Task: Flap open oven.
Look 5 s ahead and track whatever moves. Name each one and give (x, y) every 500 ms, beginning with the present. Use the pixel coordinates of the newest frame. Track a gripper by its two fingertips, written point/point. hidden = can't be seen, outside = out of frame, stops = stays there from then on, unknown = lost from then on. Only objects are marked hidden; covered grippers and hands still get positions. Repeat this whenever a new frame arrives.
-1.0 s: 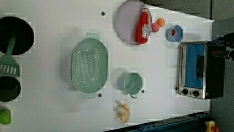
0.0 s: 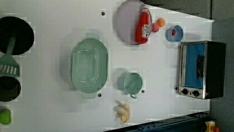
blue oven door with black handle: (194, 66) (194, 66) (194, 66) (194, 66) (194, 66) (194, 66) (194, 66) (194, 66) (193, 66) (188, 66) (179, 65)
black robot gripper: outside (220, 85)/(222, 83) (220, 77)/(223, 76) (216, 72)/(221, 71) (210, 71)/(214, 70) (206, 70)/(209, 69) (203, 69)/(206, 69) (201, 68)/(204, 68) (196, 67)/(199, 67) (183, 66)/(186, 66) (169, 66)/(173, 66)

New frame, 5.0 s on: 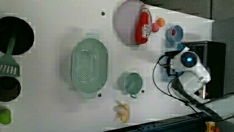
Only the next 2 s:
black robot gripper: (170, 66)/(173, 66) (166, 67)/(170, 67) (165, 65)/(169, 65) (172, 57)/(176, 53) (177, 52)/(181, 44)

